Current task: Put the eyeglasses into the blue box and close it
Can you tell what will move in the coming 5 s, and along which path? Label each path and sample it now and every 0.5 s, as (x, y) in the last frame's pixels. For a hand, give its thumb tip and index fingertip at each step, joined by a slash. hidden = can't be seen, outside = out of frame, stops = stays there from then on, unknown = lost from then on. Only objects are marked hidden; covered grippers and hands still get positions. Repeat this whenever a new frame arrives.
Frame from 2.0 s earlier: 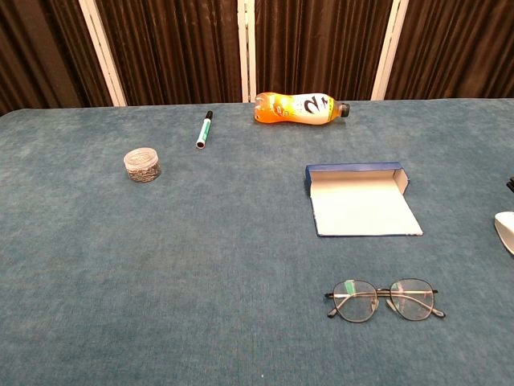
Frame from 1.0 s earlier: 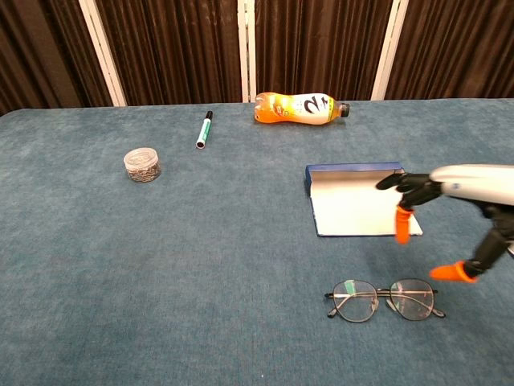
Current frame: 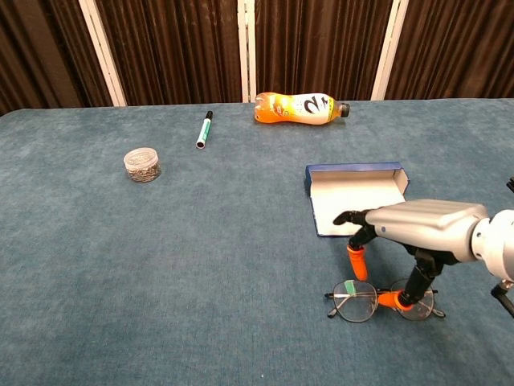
thin-framed eyeglasses: (385, 300) (385, 300) (385, 299) (374, 260) (367, 206) (365, 188) (357, 187) (359, 187) (359, 187) (359, 186) (360, 182)
five-fingered robot hand: (379, 299)/(363, 279) (384, 298)/(374, 284) (382, 294)/(380, 287) (371, 256)/(372, 252) (363, 202)/(365, 198) (362, 184)/(364, 180) (356, 182)/(350, 161) (362, 179)/(336, 114) (356, 194)/(327, 127) (347, 196)/(322, 132) (352, 187)/(327, 123)

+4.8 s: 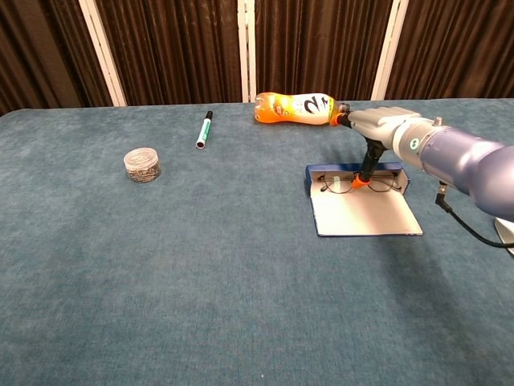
thin-framed eyeglasses: (360, 182) (360, 182) (360, 182) (360, 182) (360, 182) (359, 182) (359, 182) (359, 181) (356, 176) (353, 173) (352, 183)
blue glasses box: (361, 199) (361, 199) (361, 199) (361, 199) (361, 199) (361, 199) (361, 199) (362, 199) (358, 187) (355, 177) (355, 189)
five-fingered robot hand: (353, 186)/(331, 123) (350, 191)/(320, 123) (384, 224)/(337, 150) (372, 236)/(326, 169) (371, 238)/(328, 175) (370, 240)/(331, 184) (369, 241)/(335, 195) (371, 238)/(345, 201) (369, 217)/(350, 198) (366, 199)/(354, 191) (367, 191)/(359, 185)

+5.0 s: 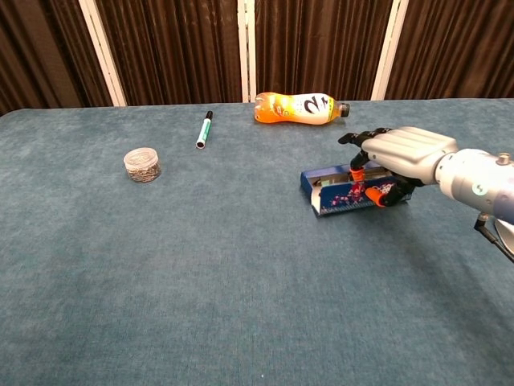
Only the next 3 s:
thin-framed eyeglasses: (352, 183) (390, 214) hidden hidden hidden hidden hidden
blue glasses box: (355, 189) (396, 208) (380, 228) (380, 232) stops
five-fingered robot hand: (367, 191)/(359, 185) (415, 189)/(406, 186) (389, 209)/(378, 208) (392, 217)/(348, 191) (429, 241)/(357, 186) (423, 254)/(345, 194) (396, 253)/(343, 215)

